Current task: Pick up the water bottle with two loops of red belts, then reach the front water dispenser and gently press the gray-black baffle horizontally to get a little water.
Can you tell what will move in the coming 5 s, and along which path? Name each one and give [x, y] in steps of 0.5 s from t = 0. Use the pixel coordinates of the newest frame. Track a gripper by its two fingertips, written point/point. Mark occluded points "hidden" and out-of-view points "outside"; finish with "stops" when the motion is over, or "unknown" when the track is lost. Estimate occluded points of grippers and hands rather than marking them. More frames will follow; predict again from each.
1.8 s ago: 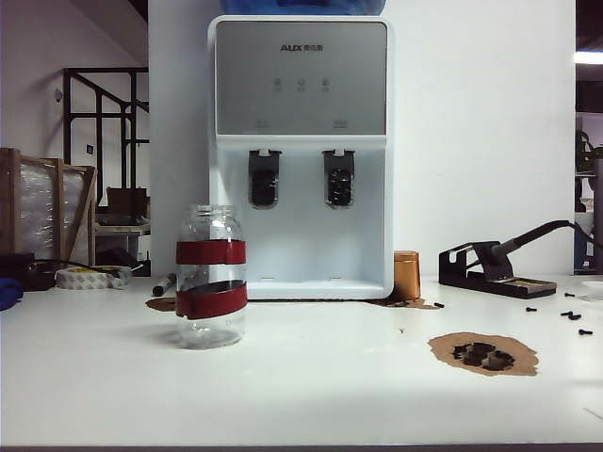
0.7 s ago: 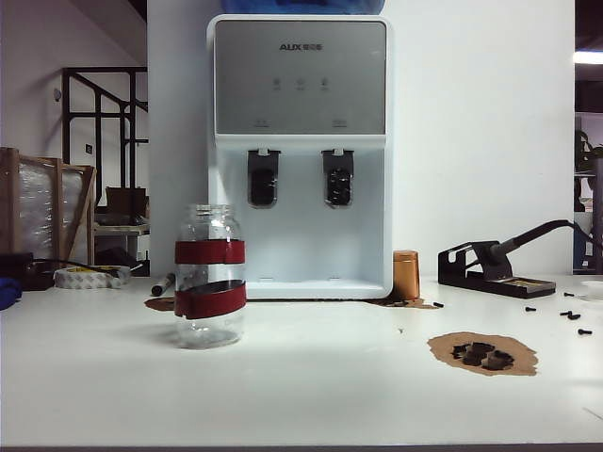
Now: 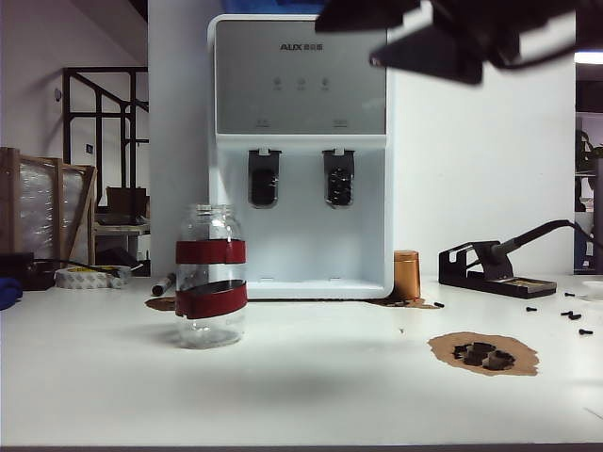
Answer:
robot's right gripper: [320, 26]/[374, 60] [272, 175]/[337, 195] [226, 219]/[293, 230] [208, 256]/[276, 259] [197, 260]/[265, 261] [207, 254]/[276, 257] [184, 269]/[252, 271] [178, 280]/[246, 278] [184, 279]/[252, 274] [172, 279]/[239, 275] [163, 276]/[230, 274]

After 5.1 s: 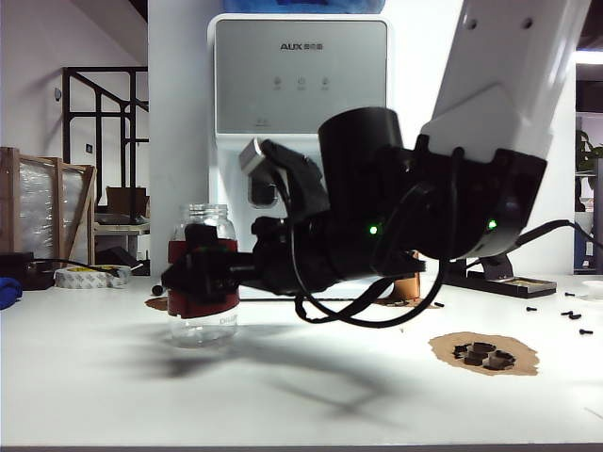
clear bottle with two red bands: [203, 276] [199, 275] [195, 266] [219, 236] [277, 221] [326, 214] [348, 211] [338, 207] [344, 202] [346, 203] [340, 203]
robot's right gripper: [161, 282]/[228, 279] [171, 287]/[221, 284] [168, 285]/[215, 283] [187, 249]/[234, 248] [264, 230]/[311, 228] [308, 228]/[356, 222] [331, 221]/[376, 218] [315, 215]/[358, 214] [321, 208]/[362, 205] [327, 213]/[368, 210] [322, 210]/[361, 208]

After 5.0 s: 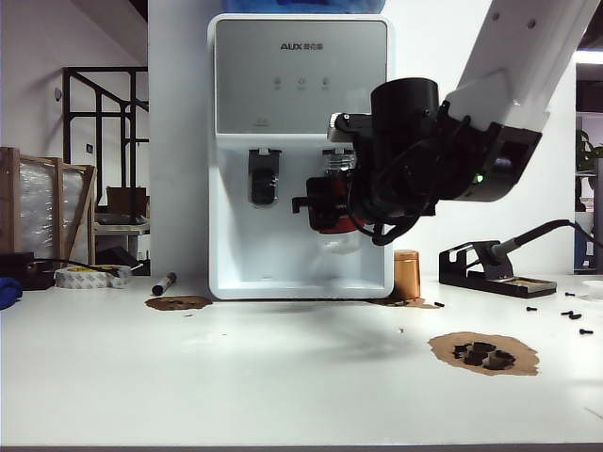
clear bottle with two red bands: [340, 202] [340, 202] [340, 202] [344, 202] [333, 198] [247, 186] [218, 211] [209, 256] [207, 272] [197, 279] [193, 281]
robot's right gripper: [321, 210]/[361, 208] [323, 210]/[362, 208] [323, 211]/[362, 208] [323, 211]/[363, 208] [321, 210]/[363, 207] [230, 198]/[271, 207] [194, 211]/[230, 221] [185, 252]/[227, 250] [183, 289]/[225, 285] [171, 287]/[221, 287] [169, 312]/[230, 310]

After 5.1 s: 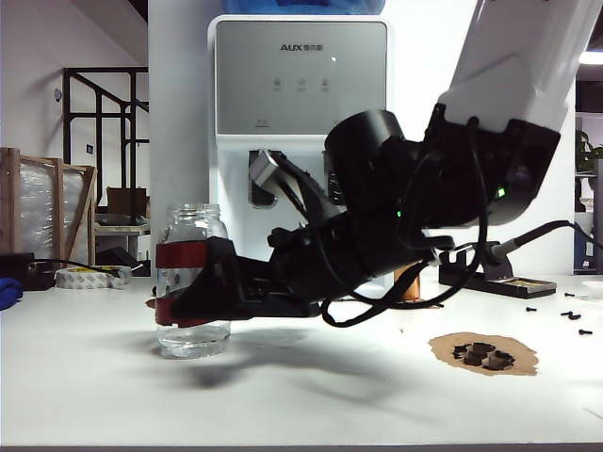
robot's right gripper: [169, 313]/[230, 312] [185, 276]/[245, 275] [229, 269]/[287, 262] [321, 179]/[347, 175] [392, 12]/[394, 13] outside outside outside outside [582, 15]/[584, 18] [559, 75]/[560, 77]

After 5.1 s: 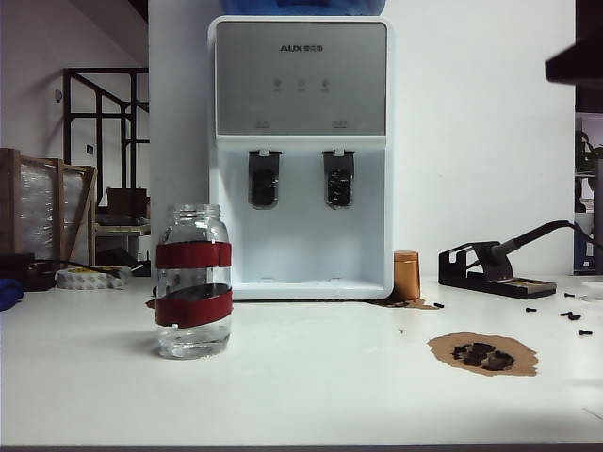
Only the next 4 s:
robot's right gripper: [555, 60]/[557, 62] [549, 106]/[550, 108] [550, 147]/[551, 148] stops

